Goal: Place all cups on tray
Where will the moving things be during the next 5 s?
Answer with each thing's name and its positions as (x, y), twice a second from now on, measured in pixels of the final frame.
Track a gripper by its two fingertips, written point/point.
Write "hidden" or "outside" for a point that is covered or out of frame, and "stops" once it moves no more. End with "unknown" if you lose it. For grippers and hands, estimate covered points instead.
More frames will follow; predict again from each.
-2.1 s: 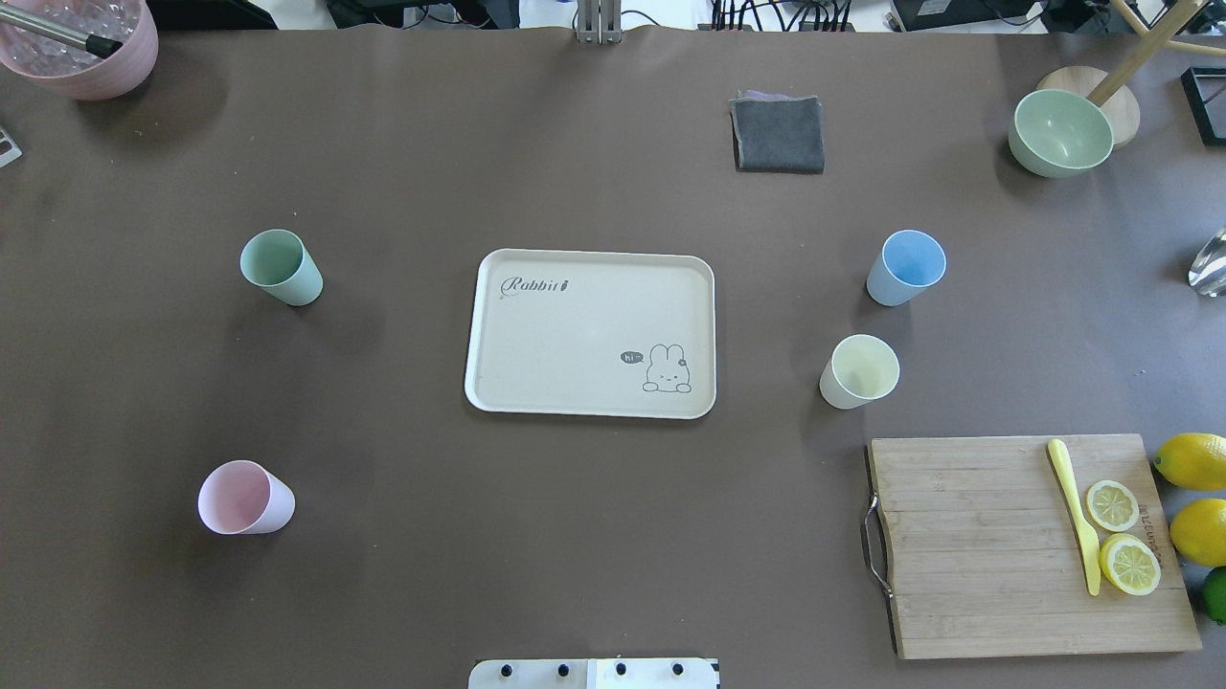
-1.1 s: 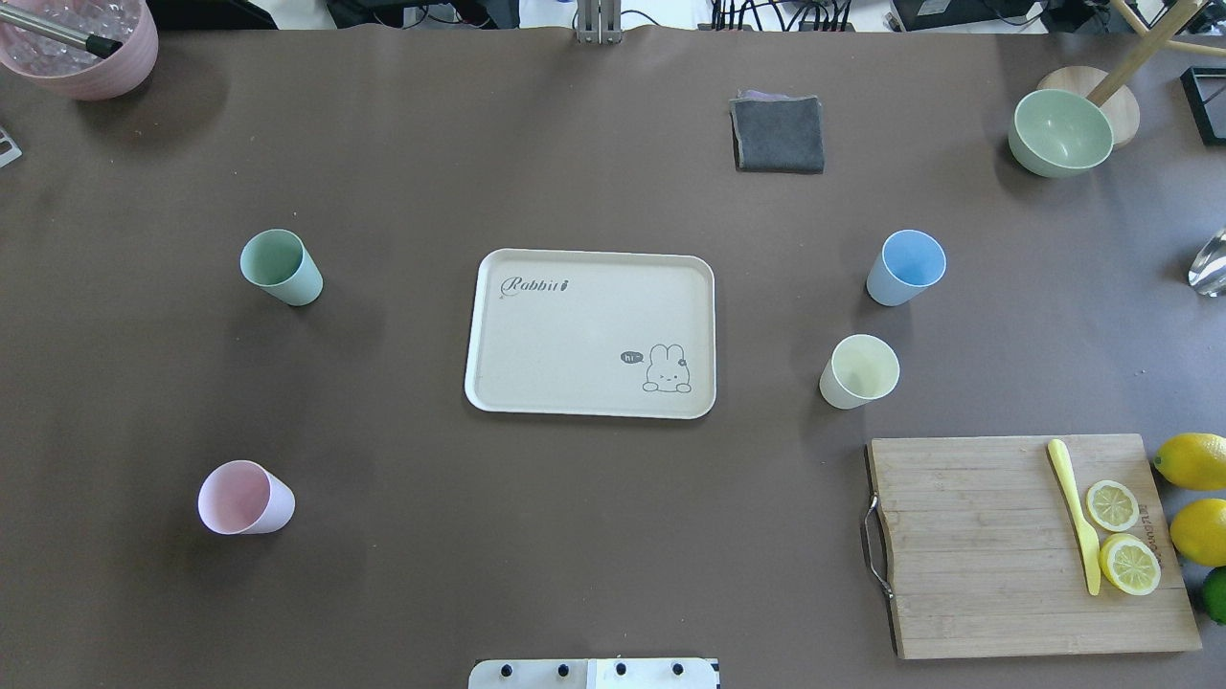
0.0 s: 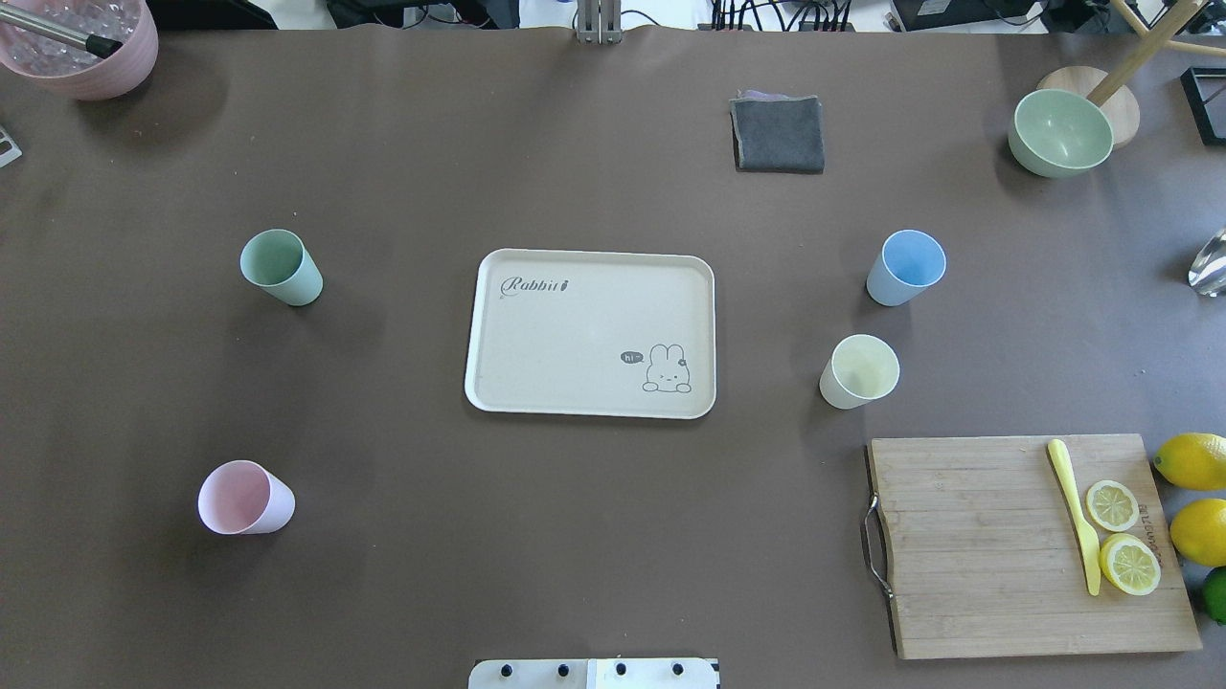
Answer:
pale yellow cup: (858, 371) (858, 371) (858, 371) (858, 371) (858, 371) (858, 371) (856, 371) (853, 371) (833, 357) (742, 345) (694, 343)
robot's left gripper: outside outside outside outside outside outside outside outside outside outside (8, 367)/(81, 350)
robot's right gripper: outside outside (1205, 287)/outside (1089, 275)/(1148, 282) (980, 309)/(1038, 322) (898, 362)/(947, 368) (875, 372)/(906, 375) (884, 374)/(894, 375) (883, 363)/(885, 363) (769, 345)/(771, 346) (703, 346)/(705, 346)

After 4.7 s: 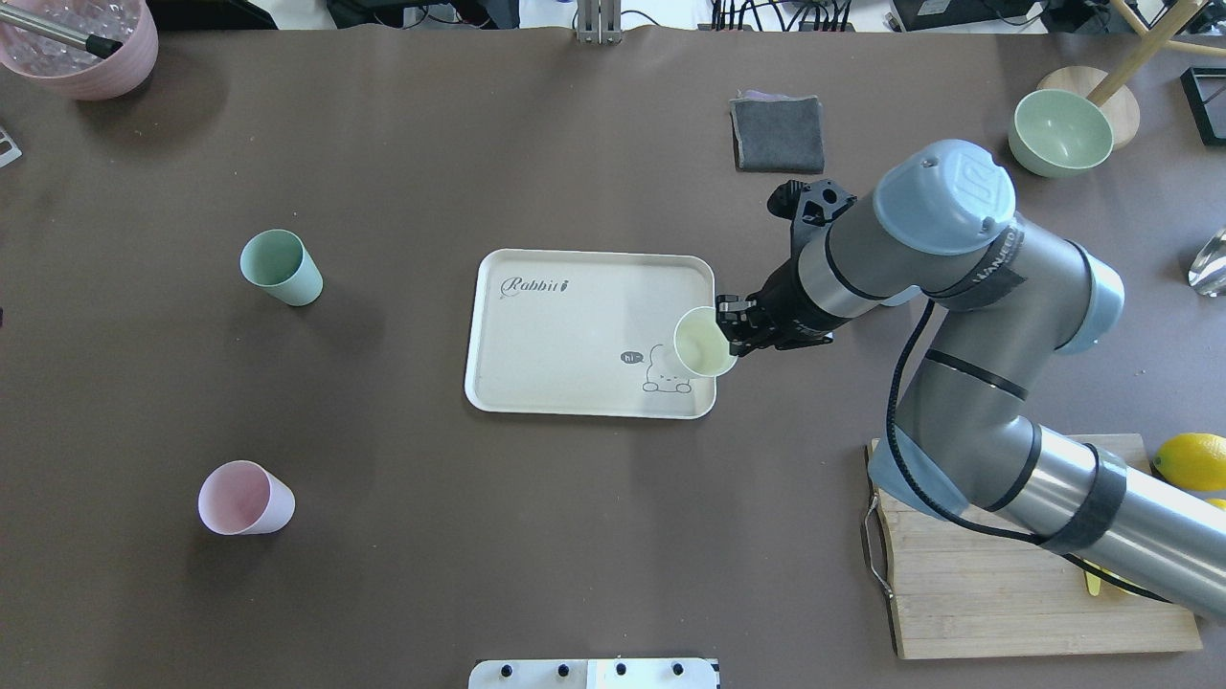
pale yellow cup: (703, 343) (688, 343) (674, 343) stops
pink cup: (245, 498) (245, 498) (245, 498) (245, 498) (245, 498) (245, 498) (250, 492) (261, 480) (361, 382) (416, 360) (471, 337)
robot's left gripper: outside (46, 385)/(120, 370) (89, 417)/(163, 402) (128, 450)/(202, 434) (143, 479)/(213, 468) (163, 506)/(221, 499) (189, 515)/(220, 511) (217, 494)/(219, 494) (318, 392)/(320, 392) (428, 328)/(430, 327) (459, 323)/(460, 323)
robot's right gripper: (735, 346)/(736, 347) (697, 345)/(699, 345) (684, 345)/(695, 346) (664, 342)/(710, 349) (678, 308)/(752, 324) (735, 291)/(810, 311) (756, 292)/(830, 312) (761, 293)/(835, 313) (778, 288)/(852, 309) (834, 261)/(908, 276) (879, 238)/(955, 249)

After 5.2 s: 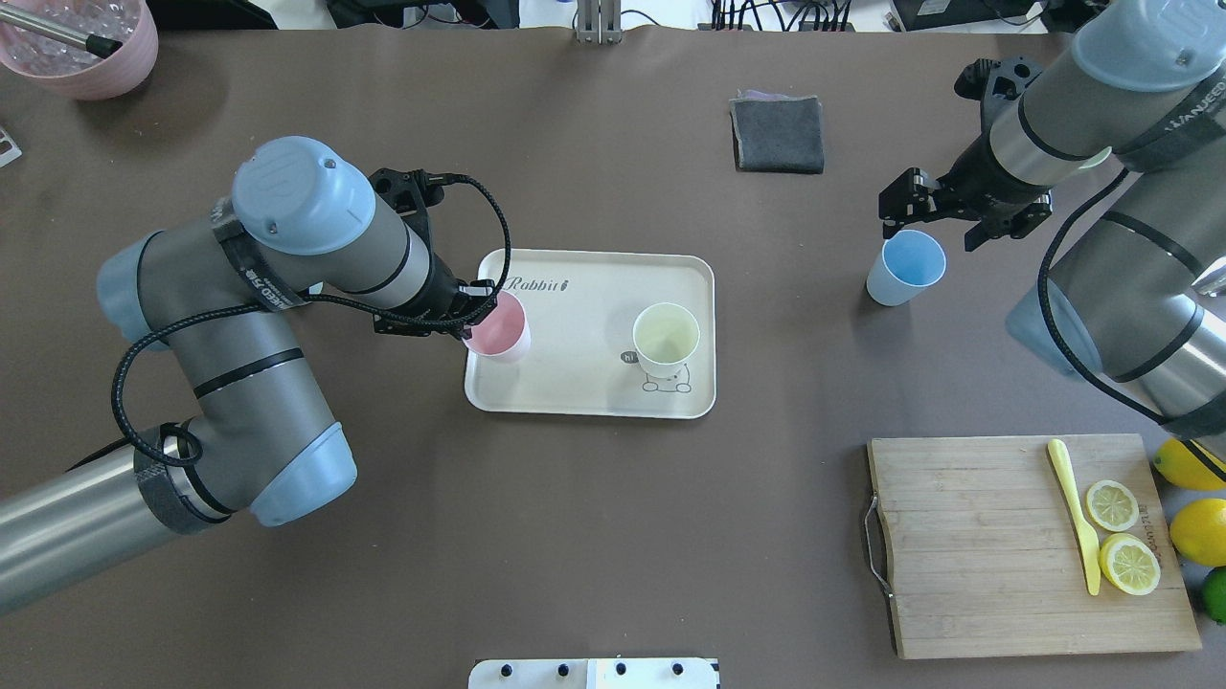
blue cup: (906, 266) (906, 266) (906, 266) (906, 266) (890, 261) (848, 250) (723, 242) (658, 261) (651, 271) stops
robot's left gripper: (464, 331)/(465, 331) (468, 342)/(471, 342) (457, 348)/(490, 342) (450, 346)/(498, 337) (422, 305)/(471, 294) (343, 245)/(395, 236) (259, 223)/(313, 219) (247, 217)/(302, 214) (243, 215)/(300, 211) (242, 215)/(300, 211) (212, 214)/(270, 212)
robot's right gripper: (888, 233)/(963, 244) (898, 233)/(969, 242) (911, 240)/(962, 245) (924, 248)/(965, 252) (935, 261)/(942, 262) (885, 245)/(887, 246) (749, 240)/(751, 240) (690, 259)/(691, 260) (681, 268)/(683, 268) (682, 272)/(686, 273) (671, 253)/(718, 262)

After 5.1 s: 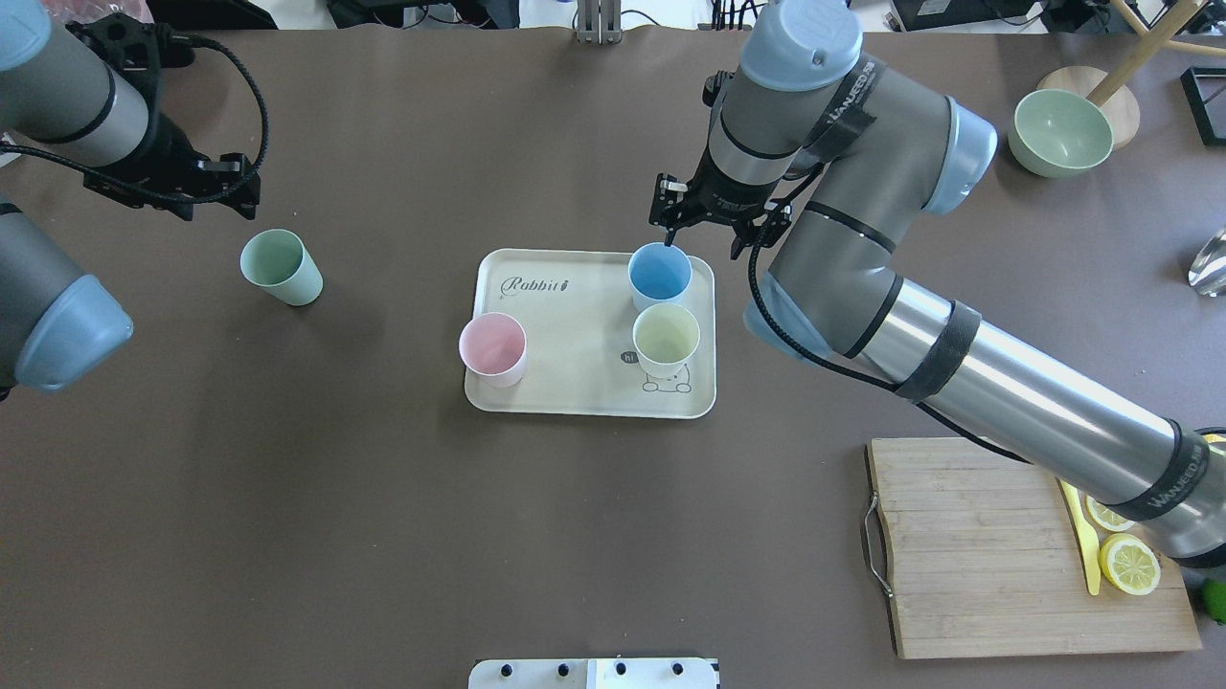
green cup: (282, 266) (282, 266) (282, 266) (282, 266) (280, 270) (295, 265) (371, 242) (461, 244) (504, 254) (515, 272) (512, 275)
robot's left gripper: (194, 213)/(252, 212) (161, 226)/(217, 228) (191, 254)/(243, 255) (207, 265)/(249, 266) (217, 268)/(254, 269) (258, 258)/(260, 258) (332, 238)/(333, 238) (429, 242)/(431, 242) (472, 252)/(473, 251) (482, 272)/(484, 272) (480, 274)/(481, 274)
robot's right gripper: (673, 242)/(729, 253) (718, 204)/(791, 220) (730, 205)/(803, 221) (741, 210)/(814, 224) (746, 212)/(818, 226) (749, 214)/(822, 228) (756, 211)/(829, 225) (773, 215)/(846, 230) (780, 219)/(853, 234) stops

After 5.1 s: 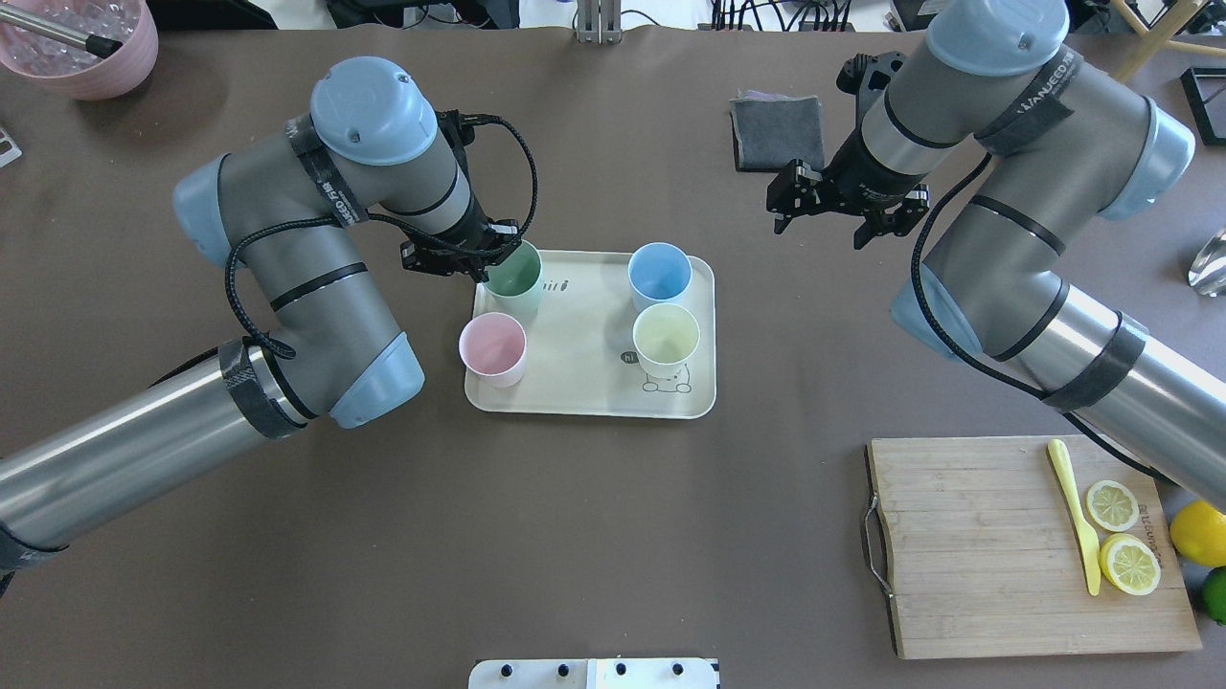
robot's left gripper: (480, 275)/(481, 274) (480, 275)/(481, 274) (463, 272)/(499, 264) (335, 224)/(404, 216) (86, 197)/(164, 213) outside outside outside outside stops
robot's right gripper: (780, 227)/(853, 241) (779, 230)/(852, 244) (781, 233)/(854, 246) (833, 202)/(907, 211) (986, 192)/(1060, 189) (1194, 216)/outside outside outside outside outside outside

